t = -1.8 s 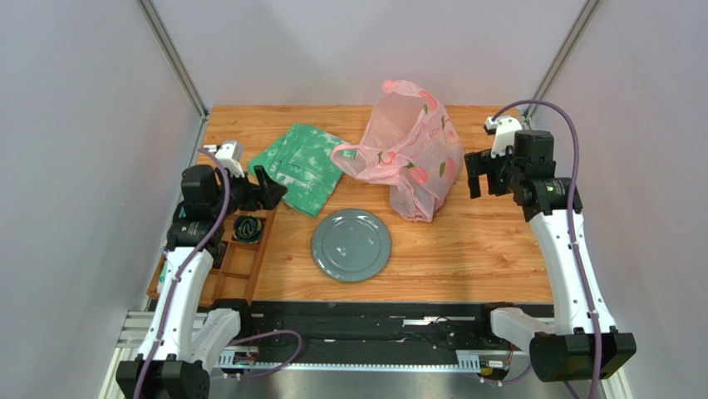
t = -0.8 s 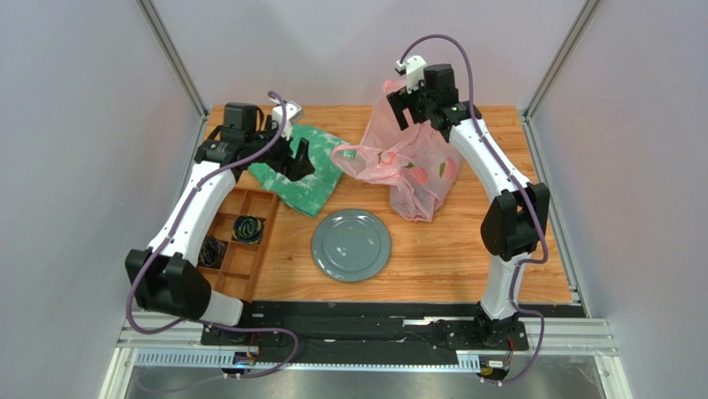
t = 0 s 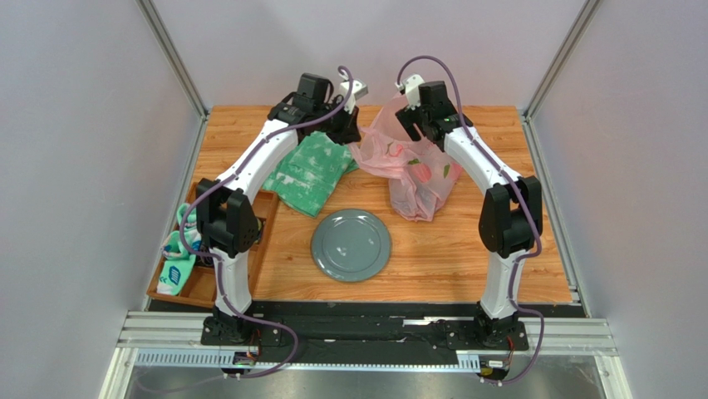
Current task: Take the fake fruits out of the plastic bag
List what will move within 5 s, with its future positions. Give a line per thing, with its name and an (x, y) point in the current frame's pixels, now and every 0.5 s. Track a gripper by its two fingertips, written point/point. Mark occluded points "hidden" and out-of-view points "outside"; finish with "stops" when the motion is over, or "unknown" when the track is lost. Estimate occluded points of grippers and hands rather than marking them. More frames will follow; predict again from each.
pink plastic bag: (408, 158) (414, 172) (420, 187) (424, 179) (437, 102) (429, 157) (426, 197) (428, 203) (426, 201) stops
dark green avocado: hidden hidden hidden hidden hidden (431, 218) hidden hidden hidden hidden (444, 227)
robot's left gripper: (360, 139)/(361, 139) (372, 208)/(372, 208) (374, 207)/(374, 207) (372, 194)/(372, 194) (385, 47)/(385, 47) (386, 175)/(386, 175) (378, 208)/(378, 215) (363, 198)/(371, 222) (359, 197)/(373, 212) (355, 193)/(370, 209) (346, 180)/(362, 201)
robot's right gripper: (420, 129)/(445, 113) (473, 208)/(498, 192) (440, 178)/(463, 151) (442, 152)/(443, 151) (520, 7)/(520, 7) (514, 171)/(514, 171) (472, 172)/(504, 153) (435, 233)/(450, 211) (463, 275)/(478, 252) (483, 195)/(483, 195) (480, 190)/(501, 179)

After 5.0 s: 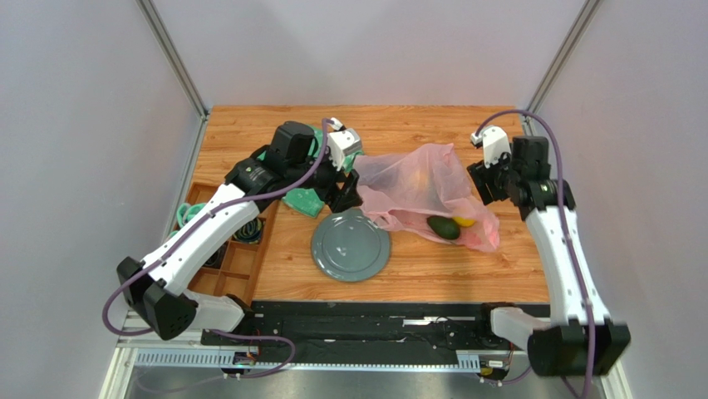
dark green avocado: (444, 227) (444, 227) (444, 227) (444, 227) (451, 230) (430, 230) (378, 228) (340, 229) (336, 236) stops
robot's left gripper: (346, 180)/(362, 201) (325, 161)/(343, 178) (322, 173)/(339, 190) (323, 173)/(340, 191) (324, 174)/(341, 192) (323, 173)/(340, 191) (263, 154)/(289, 157) (234, 188)/(258, 185) (243, 192)/(267, 187) (323, 209)/(337, 220) (369, 220)/(380, 223)
robot's right gripper: (480, 190)/(501, 179) (439, 254)/(441, 250) (436, 233)/(438, 229) (435, 220)/(441, 210) (443, 237)/(452, 221) (446, 218)/(453, 204) (374, 218)/(376, 201) (335, 230)/(339, 218) (335, 239)/(345, 213) (414, 217)/(433, 188) (432, 229)/(448, 202)

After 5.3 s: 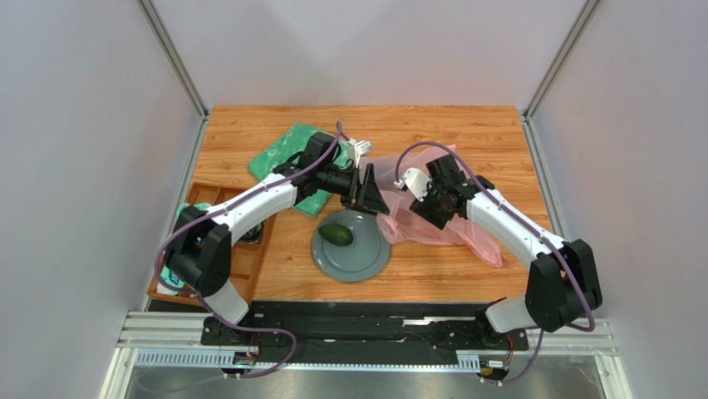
pink plastic bag: (424, 201) (425, 193) (432, 192) (431, 196) (430, 193) (423, 186) (420, 186) (419, 197) (418, 200) stops
round yellow fruit: hidden (456, 205) (457, 208) (458, 212) (461, 211) (464, 196) (463, 192) (440, 202) (384, 215) (360, 217) (352, 220)
robot's left gripper: (378, 213)/(390, 212) (380, 203)/(380, 203) (376, 202)/(376, 202) (373, 205)/(373, 205) (372, 208)/(372, 208) (372, 209)/(372, 209) (374, 210)/(374, 210) (367, 186)/(382, 198) (295, 166)/(316, 179) (273, 178)/(294, 185) (274, 177)/(293, 180)
robot's right gripper: (434, 222)/(442, 207) (437, 153)/(437, 153) (438, 170)/(450, 156) (437, 227)/(438, 225) (453, 215)/(454, 211) (455, 209)/(471, 185) (454, 200)/(467, 184) (443, 204)/(457, 181) (382, 228)/(385, 202) (355, 225)/(360, 205) (342, 219)/(352, 203)

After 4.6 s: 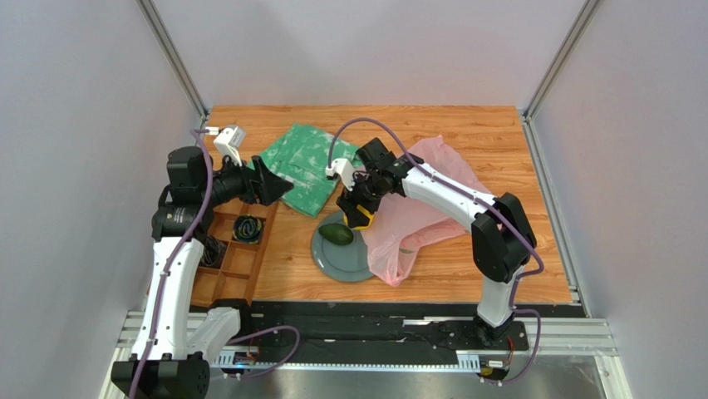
pink plastic bag: (418, 206) (419, 205) (419, 205) (419, 204) (418, 204) (419, 199) (420, 191) (421, 188) (423, 195) (423, 196) (429, 190)
dark green avocado: (336, 234) (334, 240) (331, 246) stops
round yellow fruit: (358, 218) (350, 221) (343, 224) stops
robot's left gripper: (271, 179)/(292, 184) (274, 177)/(293, 180) (274, 178)/(293, 180) (276, 176)/(294, 177) (290, 175)/(307, 177) (289, 166)/(307, 169) (291, 175)/(308, 177) (293, 173)/(310, 174) (356, 172)/(373, 188) (392, 210)/(408, 234) (404, 215)/(404, 215)
robot's right gripper: (351, 224)/(358, 206) (338, 217)/(349, 202) (332, 226)/(349, 210) (342, 219)/(356, 196) (435, 271)/(435, 256) (431, 226)/(437, 215) (425, 199)/(442, 183) (435, 191)/(452, 177) (443, 194)/(465, 173) (472, 229)/(492, 206) (477, 201)/(501, 181)

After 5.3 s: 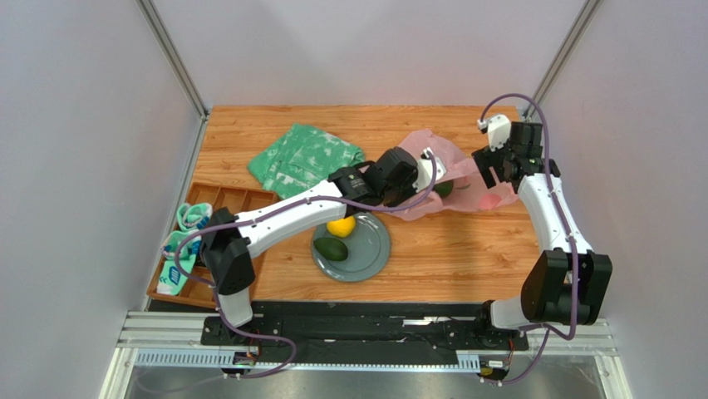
pink plastic bag: (439, 180) (422, 194) (416, 201) (414, 203) (414, 191) (441, 152) (438, 200) (430, 195) (421, 192) (411, 194) (412, 195)
green lime: (442, 187) hidden hidden hidden (424, 179) (435, 162) (418, 209) (418, 208) (417, 207) (418, 206) (427, 200)
small yellow lemon: hidden hidden hidden hidden (403, 180) (438, 157) hidden hidden hidden hidden hidden
robot's left gripper: (400, 190)/(400, 190) (397, 167)/(397, 167) (394, 192)/(394, 192) (389, 197)/(389, 197) (385, 174)/(385, 174) (403, 124)/(403, 124) (408, 204)/(408, 204) (407, 192)/(407, 192) (408, 194)/(408, 194) (410, 199)/(410, 199) (411, 200)/(411, 200)
robot's right gripper: (491, 176)/(520, 163) (475, 171)/(504, 158) (458, 176)/(473, 168) (449, 208)/(470, 189) (460, 190)/(461, 189) (504, 84)/(504, 84) (489, 173)/(507, 164) (435, 213)/(441, 205) (417, 217)/(433, 203) (403, 210)/(425, 196) (413, 200)/(431, 188)

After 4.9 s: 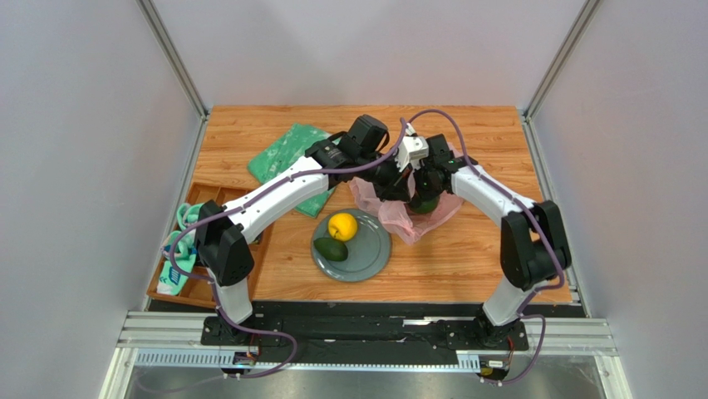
pink plastic bag: (410, 195) (426, 196) (437, 195) (445, 193) (445, 193) (443, 194) (429, 198) (422, 195) (427, 194) (427, 192) (444, 180)
green lime: (425, 201) (437, 190) hidden hidden hidden (371, 235) (367, 235) stops
robot's left gripper: (411, 200)/(411, 200) (406, 172)/(416, 199) (313, 150)/(334, 176) (246, 178)/(274, 188) (245, 191)/(270, 196) (247, 187)/(271, 192) (273, 181)/(291, 185) (285, 154)/(304, 161) (377, 158)/(391, 182) (410, 180)/(413, 184) (417, 102)/(417, 102)
robot's right gripper: (411, 203)/(428, 192) (429, 204)/(446, 186) (411, 189)/(425, 161) (361, 249)/(359, 224) (362, 245)/(362, 223) (358, 233)/(363, 197) (435, 193)/(453, 176) (419, 205)/(437, 191) (427, 194)/(448, 181) (433, 205)/(455, 190) (481, 145)/(512, 136)

